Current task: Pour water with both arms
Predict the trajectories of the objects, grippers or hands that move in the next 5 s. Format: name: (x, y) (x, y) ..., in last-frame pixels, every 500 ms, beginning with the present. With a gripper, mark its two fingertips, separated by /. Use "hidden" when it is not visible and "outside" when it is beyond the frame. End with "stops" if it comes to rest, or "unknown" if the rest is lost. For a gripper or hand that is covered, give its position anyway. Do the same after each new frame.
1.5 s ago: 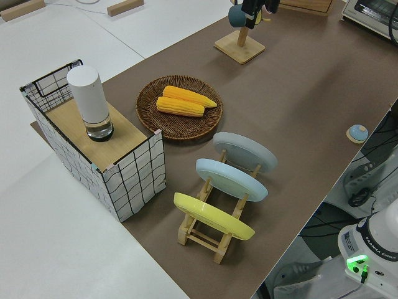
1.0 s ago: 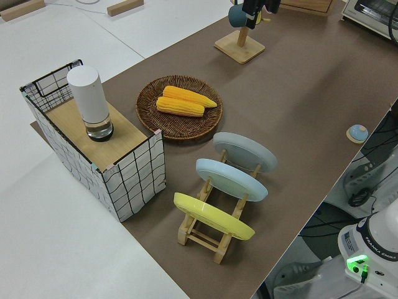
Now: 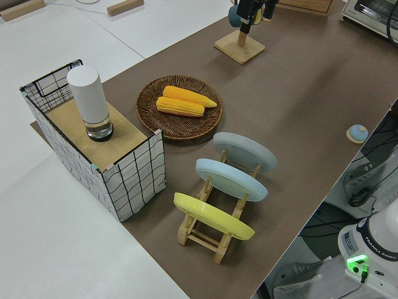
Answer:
robot's left gripper: (266, 19)/(246, 31) (243, 35)/(221, 50) (205, 67)/(175, 84) (170, 89)/(134, 107) (143, 98)/(106, 119) (124, 100)/(89, 121) (111, 98)/(77, 119) (109, 96)/(76, 117) (109, 95)/(77, 116) (103, 100)/(81, 114) (102, 100)/(81, 114)
robot's right gripper: outside outside outside/(320, 1) (301, 3)/(296, 11) (286, 0)/(282, 11) outside/(276, 5) outside/(271, 4) outside/(267, 1) outside stops

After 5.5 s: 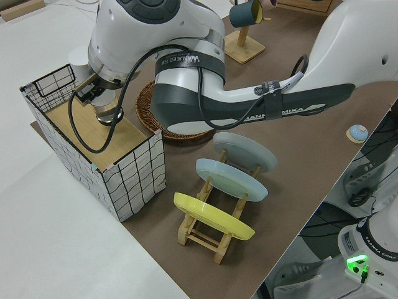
white and clear water bottle: (96, 86) (116, 62) (135, 39) (187, 34) (225, 35) (243, 43) (262, 51) (271, 55) (273, 56) (274, 57) (286, 61)
pink mug: (268, 1) hidden hidden hidden (304, 10) (302, 36) (299, 62) (289, 83) (278, 94) stops
robot's left gripper: (108, 84)/(87, 100) (121, 62)/(101, 79) (146, 35)/(126, 51) (194, 25)/(178, 38) (240, 28)/(227, 39) (269, 43)/(256, 53) (275, 50)/(263, 61) (278, 56)/(266, 68) (280, 56)/(267, 67) (280, 56)/(267, 68) (293, 58)/(280, 68)
robot's right gripper: outside outside outside outside outside (317, 21)/(316, 22) (314, 49)/(314, 50) (298, 79)/(297, 79) (294, 88)/(287, 89) (306, 65)/(288, 67) (333, 8)/(316, 11)

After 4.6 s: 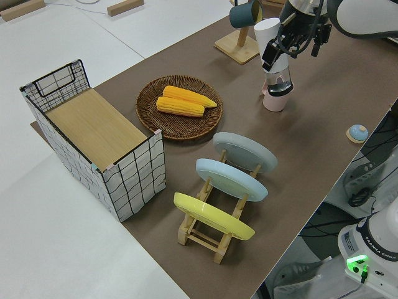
white and clear water bottle: (274, 57) (289, 62) (302, 68) (305, 78) (307, 87) (308, 93) (308, 94) (307, 95) (309, 93) (311, 91) (312, 89)
robot's left gripper: (280, 57)/(268, 68) (296, 60)/(283, 69) (309, 68)/(296, 76) (316, 76)/(303, 83) (315, 88)/(303, 95) (313, 94)/(300, 101) (315, 92)/(302, 99) (314, 93)/(301, 100) (313, 95)/(300, 102) (314, 93)/(302, 100) (318, 87)/(305, 94)
robot's right gripper: (311, 55)/(293, 56) outside/(322, 2) outside outside outside outside stops

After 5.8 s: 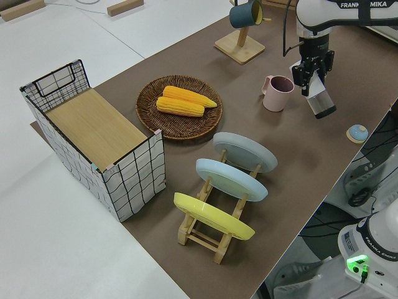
white and clear water bottle: (313, 90) (313, 89) (312, 89) (310, 90) (304, 92) (292, 90) (258, 71) (222, 60) (185, 55) (148, 49) (125, 60)
robot's left gripper: (319, 88)/(306, 95) (319, 88)/(306, 95) (319, 88)/(306, 95) (314, 91)/(302, 98) (311, 94)/(298, 101) (300, 93)/(288, 100) (265, 82)/(254, 92) (229, 39)/(217, 49) (192, 21)/(178, 30) (153, 41)/(135, 51) (129, 67)/(108, 80)

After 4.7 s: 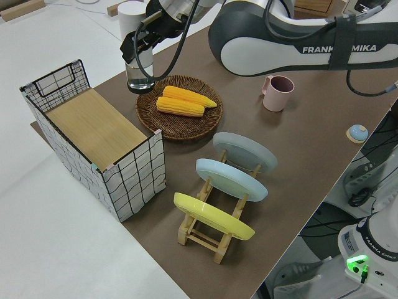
white and clear water bottle: (136, 47) (119, 66) (102, 86) (91, 101) (92, 107) stops
robot's left gripper: (145, 48)/(127, 59) (125, 74)/(103, 87) (105, 92)/(83, 106) (104, 98)/(82, 111) (105, 103)/(83, 117) (106, 102)/(80, 118) (108, 96)/(74, 117) (118, 117)/(85, 141) (133, 107)/(100, 133) (159, 84)/(126, 110) (191, 58)/(164, 81)

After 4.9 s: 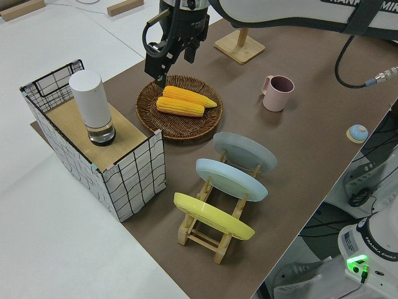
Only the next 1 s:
robot's left gripper: (187, 61)/(160, 84) (218, 38)/(197, 58) (253, 18)/(234, 34)

